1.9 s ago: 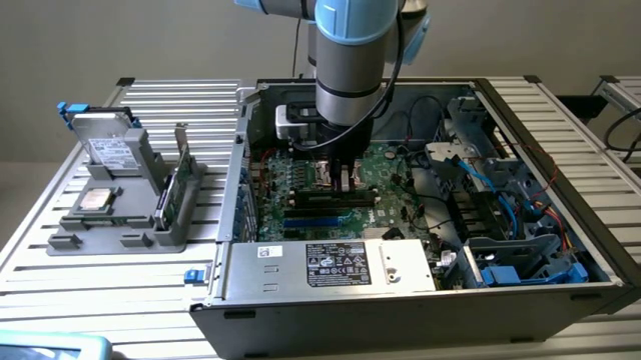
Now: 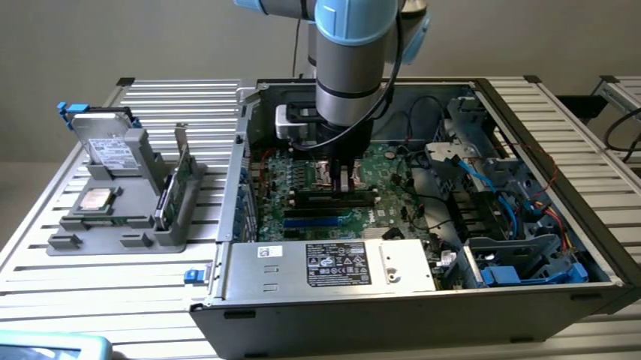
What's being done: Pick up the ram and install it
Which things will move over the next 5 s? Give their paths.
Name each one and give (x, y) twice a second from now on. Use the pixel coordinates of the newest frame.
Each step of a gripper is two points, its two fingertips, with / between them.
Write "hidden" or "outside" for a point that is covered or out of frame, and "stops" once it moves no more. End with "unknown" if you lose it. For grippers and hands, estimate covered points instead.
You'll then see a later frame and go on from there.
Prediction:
gripper: (337, 193)/(337, 194) (337, 193)/(337, 194) (337, 193)/(337, 194) (337, 193)/(337, 195) (337, 193)/(338, 195) (337, 194)/(337, 195) (337, 194)/(337, 195) (337, 193)/(338, 196) (337, 186)/(338, 198) (338, 179)/(339, 193) (339, 170)/(340, 184)

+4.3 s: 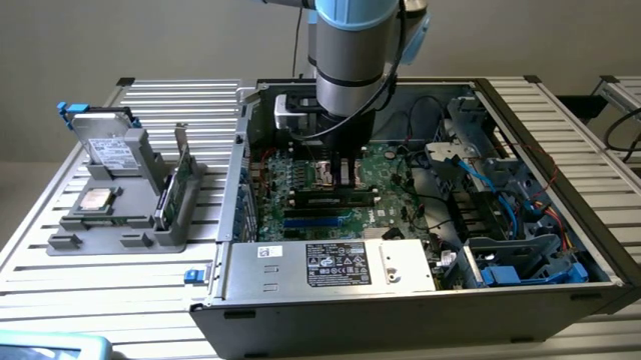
gripper: (338, 182)/(339, 196) (338, 174)/(340, 188) (339, 164)/(341, 178) (340, 163)/(341, 177) (340, 163)/(341, 177) (340, 163)/(341, 177) (340, 165)/(341, 174) (340, 169)/(340, 170) (343, 172)/(343, 172) (347, 175)/(347, 175) (351, 178)/(351, 179)

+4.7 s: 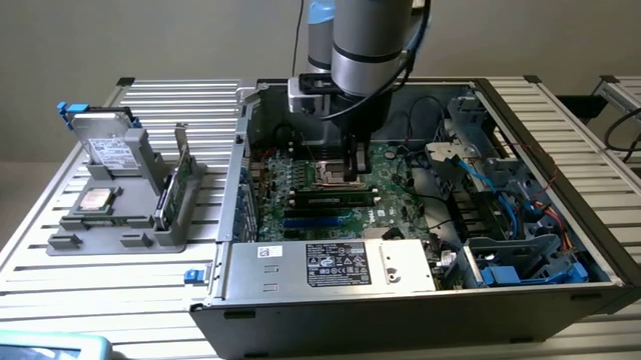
gripper: (349, 176)/(349, 177) (352, 180)/(352, 180) (353, 183)/(353, 184) (352, 187)/(352, 187) (351, 189)/(351, 190) (351, 191)/(351, 191) (351, 192)/(351, 192) (351, 194)/(351, 194) (352, 192)/(352, 192) (352, 191)/(352, 192) (347, 195)/(347, 196)

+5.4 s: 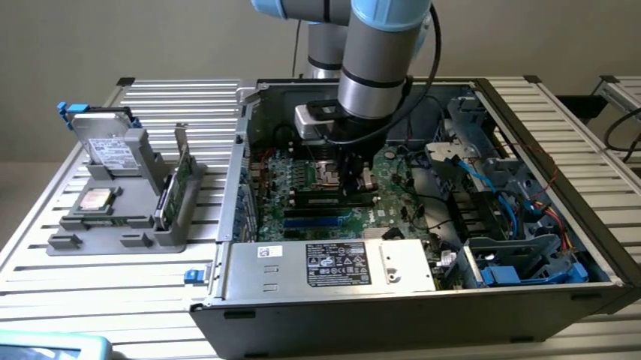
gripper: (344, 197)/(344, 197) (341, 196)/(341, 196) (342, 197)/(342, 197) (342, 194)/(342, 194) (343, 193)/(343, 194) (343, 191)/(343, 191) (340, 186)/(340, 186) (336, 183)/(336, 183) (333, 181)/(333, 181) (330, 182)/(330, 182) (329, 185)/(329, 185)

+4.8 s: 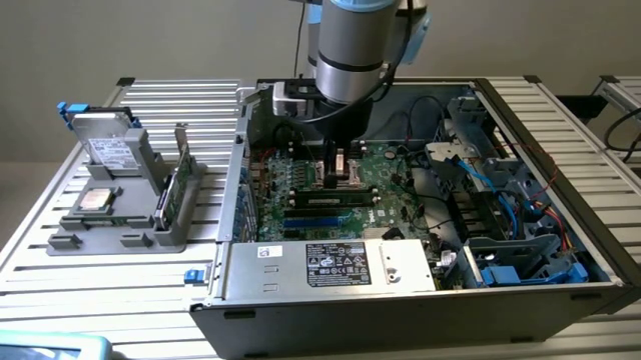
gripper: (330, 184)/(330, 184) (327, 187)/(327, 188) (323, 191)/(323, 191) (319, 194)/(319, 194) (317, 194)/(317, 194) (318, 185)/(318, 185) (318, 175)/(318, 176) (325, 169)/(325, 169) (327, 164)/(327, 164) stops

